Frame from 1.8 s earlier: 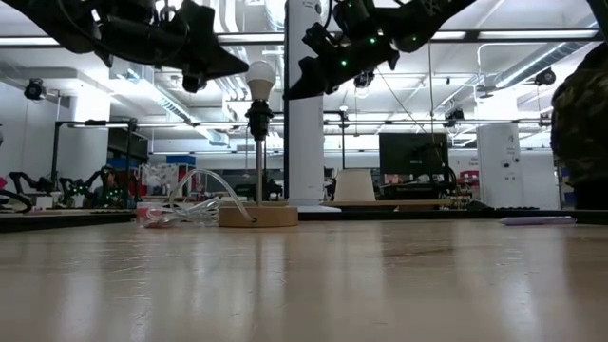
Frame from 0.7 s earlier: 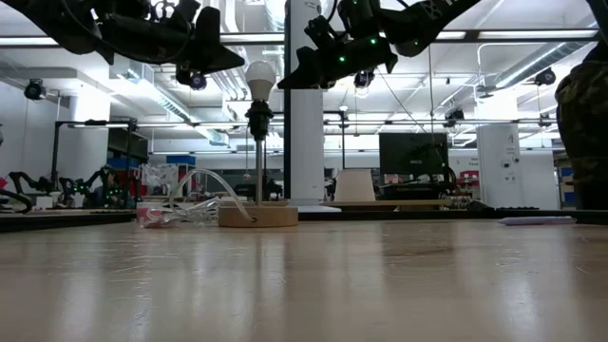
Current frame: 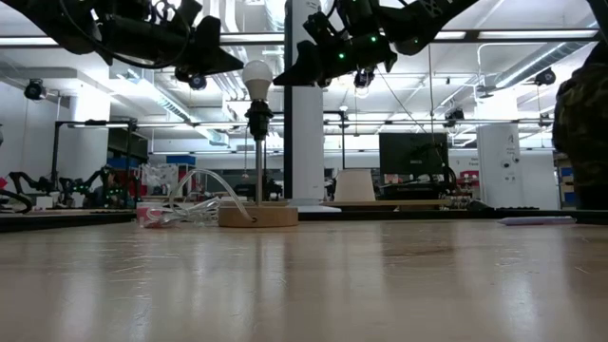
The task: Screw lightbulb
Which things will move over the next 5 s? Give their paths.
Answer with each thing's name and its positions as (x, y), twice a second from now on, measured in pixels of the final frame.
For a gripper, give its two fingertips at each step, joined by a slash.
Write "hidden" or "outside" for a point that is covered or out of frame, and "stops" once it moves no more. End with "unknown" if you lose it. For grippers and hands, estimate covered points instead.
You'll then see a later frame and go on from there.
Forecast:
robot's left gripper: (242, 66)/(242, 66) (245, 65)/(245, 65) (247, 77)/(247, 77) (249, 78)/(249, 78) (246, 83)/(246, 83) (246, 67)/(246, 67) (245, 76)/(245, 76) (244, 79)/(244, 79) (240, 85)/(240, 85) (247, 72)/(247, 72) (242, 76)/(242, 76)
robot's right gripper: (274, 80)/(274, 80) (279, 89)/(279, 89) (281, 91)/(281, 91) (278, 87)/(278, 87) (280, 89)/(280, 89) (276, 73)/(276, 73) (275, 77)/(275, 77) (277, 83)/(277, 83) (278, 87)/(278, 87) (277, 81)/(277, 81) (274, 80)/(274, 80)

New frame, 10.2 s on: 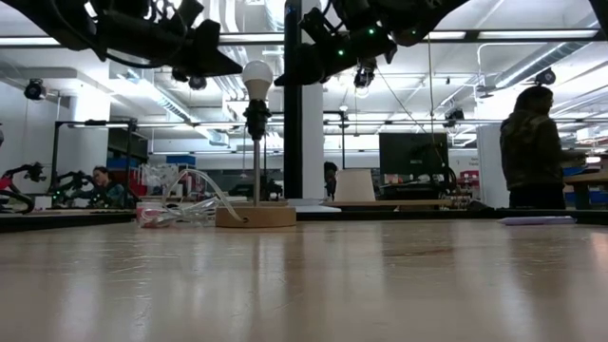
robot's left gripper: (240, 69)/(240, 69) (242, 74)/(242, 74) (241, 72)/(241, 72) (238, 73)/(238, 73) (240, 66)/(240, 66) (243, 72)/(243, 72) (238, 74)/(238, 74) (241, 78)/(241, 78) (237, 82)/(237, 82) (240, 76)/(240, 76) (236, 76)/(236, 76)

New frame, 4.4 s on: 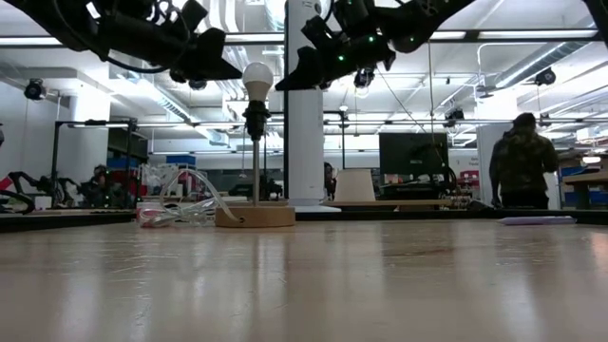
robot's right gripper: (277, 86)/(277, 86) (268, 76)/(268, 76) (275, 82)/(275, 82) (270, 76)/(270, 76) (276, 88)/(277, 88) (268, 85)/(268, 85) (270, 88)/(270, 88) (270, 85)/(270, 85) (275, 95)/(275, 95) (274, 84)/(274, 84) (270, 83)/(270, 83)

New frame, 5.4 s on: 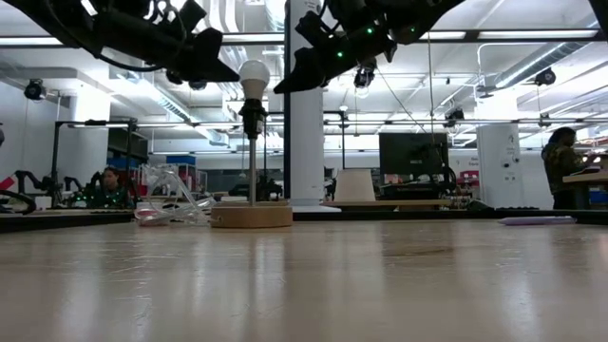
robot's left gripper: (237, 78)/(237, 78) (238, 71)/(238, 71) (236, 76)/(237, 76) (236, 68)/(236, 68) (237, 71)/(237, 71) (240, 67)/(240, 67) (243, 71)/(243, 71) (240, 64)/(240, 64) (241, 77)/(241, 77) (239, 76)/(239, 76) (239, 71)/(239, 71)
robot's right gripper: (276, 90)/(276, 90) (273, 84)/(273, 84) (267, 74)/(267, 74) (272, 80)/(272, 80) (269, 79)/(269, 79) (274, 81)/(274, 81) (267, 71)/(267, 71) (275, 84)/(275, 84) (271, 82)/(271, 82) (275, 87)/(275, 87) (272, 79)/(272, 79)

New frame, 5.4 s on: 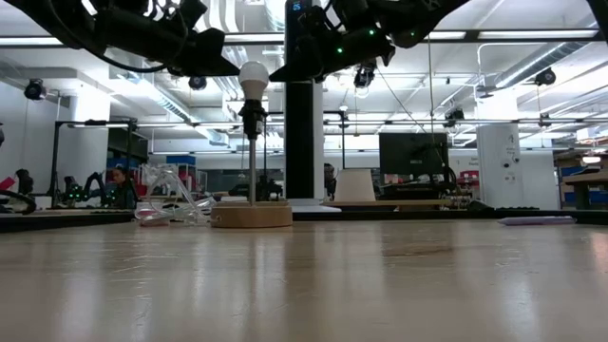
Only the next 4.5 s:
robot's left gripper: (238, 72)/(238, 72) (236, 57)/(236, 57) (229, 74)/(229, 74) (241, 76)/(241, 76) (243, 77)/(243, 77) (243, 78)/(243, 78) (248, 74)/(248, 74) (231, 60)/(231, 60) (246, 70)/(246, 70) (249, 70)/(249, 70)

